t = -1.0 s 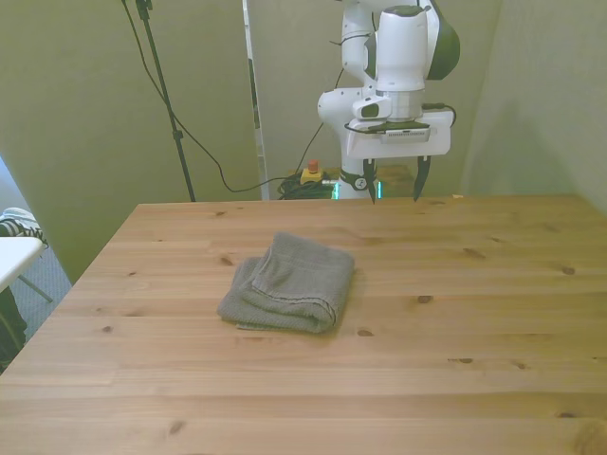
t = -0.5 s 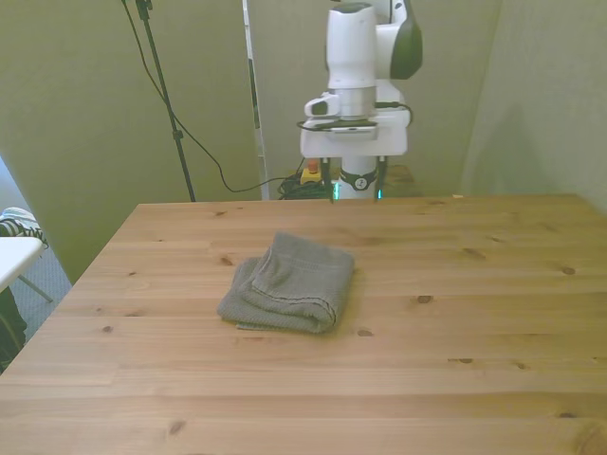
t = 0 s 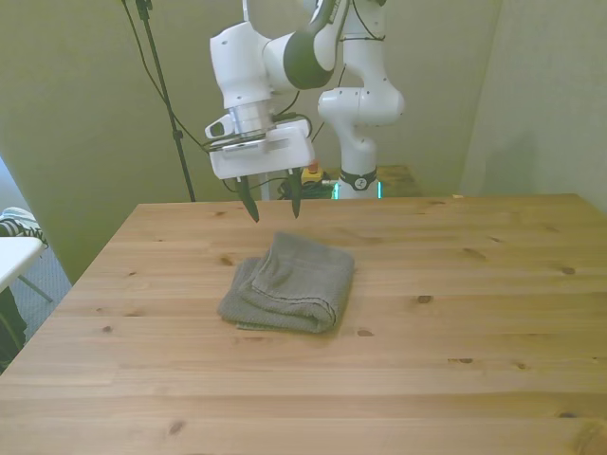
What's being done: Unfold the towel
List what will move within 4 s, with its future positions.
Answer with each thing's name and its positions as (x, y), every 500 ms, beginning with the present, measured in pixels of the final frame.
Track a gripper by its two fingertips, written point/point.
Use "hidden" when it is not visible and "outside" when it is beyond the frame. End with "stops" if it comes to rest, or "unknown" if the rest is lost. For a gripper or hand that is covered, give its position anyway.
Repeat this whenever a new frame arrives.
grey towel: (290, 285) (290, 285) (290, 285) (290, 286) (290, 286) (298, 280) (341, 287) (352, 293) (363, 300)
gripper: (259, 217)/(296, 213) (262, 245)/(294, 231) (271, 256)/(302, 240) (275, 253)/(297, 241) (282, 249)/(289, 245) (318, 219)/(318, 219) (409, 221)/(409, 221) (426, 237)/(426, 237) (408, 218)/(421, 210)

